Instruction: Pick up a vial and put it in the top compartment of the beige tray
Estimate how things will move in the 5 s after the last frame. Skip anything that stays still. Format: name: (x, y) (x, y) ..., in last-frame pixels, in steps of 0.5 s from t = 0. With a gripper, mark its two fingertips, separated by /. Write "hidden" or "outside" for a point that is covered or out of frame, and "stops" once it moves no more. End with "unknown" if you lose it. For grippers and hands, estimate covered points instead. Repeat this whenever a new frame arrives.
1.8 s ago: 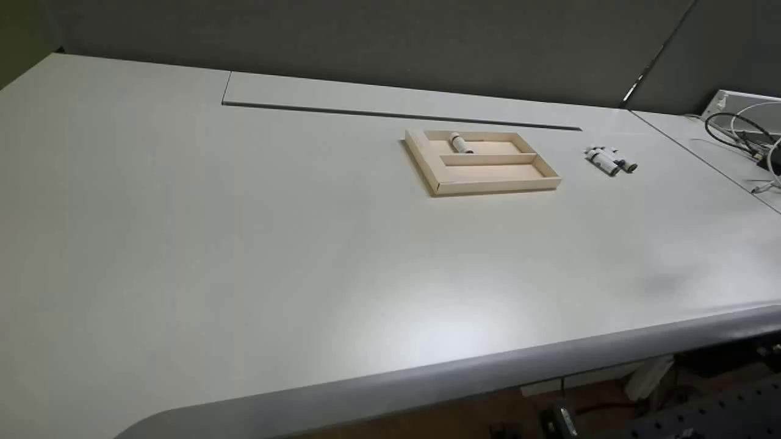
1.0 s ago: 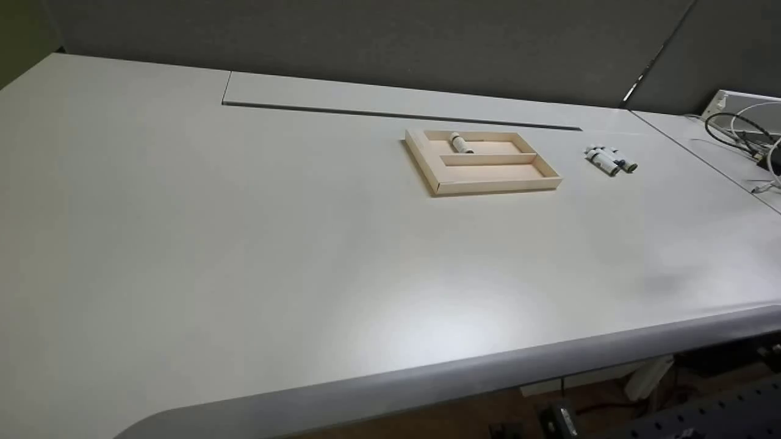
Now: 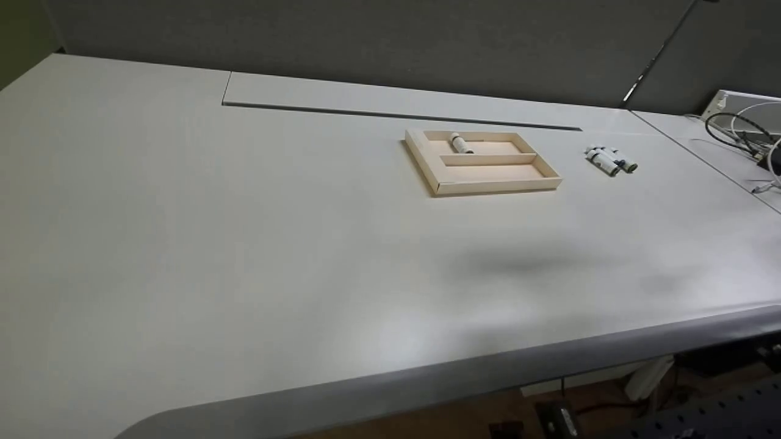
white vial with dark cap: (603, 163) (603, 163) (603, 163) (603, 163) (603, 163) (603, 163) (603, 163) (603, 163) (603, 163) (602, 158) (599, 148)
gripper: outside (708, 0)/outside outside (652, 51)/(620, 48) (646, 108)/(620, 112) (650, 109)/(624, 111) (634, 131)/(607, 136) (619, 146)/(593, 150) (613, 152)/(587, 156) (602, 158)/(586, 160) (597, 161)/(590, 162)

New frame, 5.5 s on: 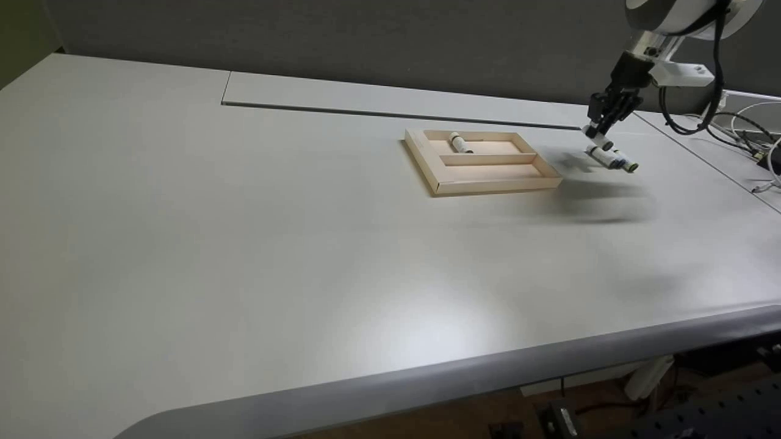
white vial with dark cap: (597, 138) (565, 117) (538, 123) (512, 132) (496, 134) (487, 133) (478, 131) (476, 133) (477, 140) (475, 146) (474, 149)
gripper: (598, 135)/(591, 136) (567, 114)/(559, 114) (521, 114)/(512, 114) (504, 133)/(495, 132) (500, 133)/(491, 132) (492, 132)/(483, 131) (479, 127)/(470, 127) (478, 128)/(469, 128) (478, 137)/(469, 137) (486, 146)/(469, 145) (500, 129)/(484, 128)

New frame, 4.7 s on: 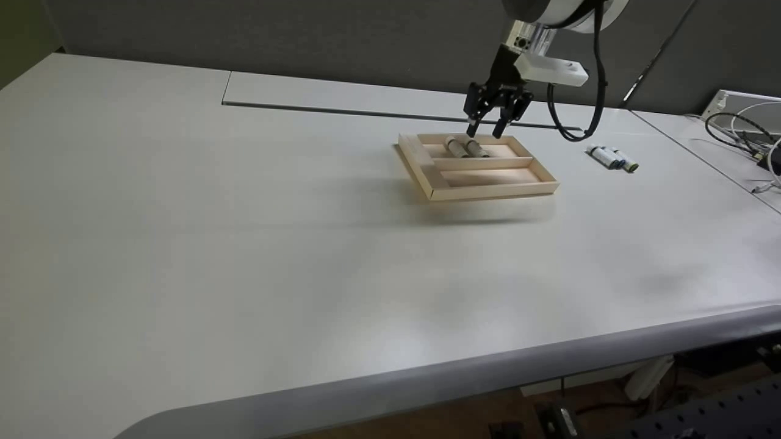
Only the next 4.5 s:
white vial with dark cap: (473, 149) (475, 149) (475, 149) (475, 149) (468, 149) (467, 149) (462, 149) (452, 149) (444, 149) (444, 149)
white vial with dark cap: (456, 149) (456, 149) (456, 149) (456, 149) (455, 149) (455, 149) (451, 149) (441, 149) (433, 149) (433, 149)
gripper: (494, 135)/(471, 135) (502, 133)/(494, 133) (500, 149)/(500, 149) (496, 158)/(495, 158) (479, 149)/(479, 149) (480, 147)/(479, 146) (475, 150)/(474, 150) (461, 153)/(461, 153) (452, 150)/(452, 149) (459, 133)/(459, 133)

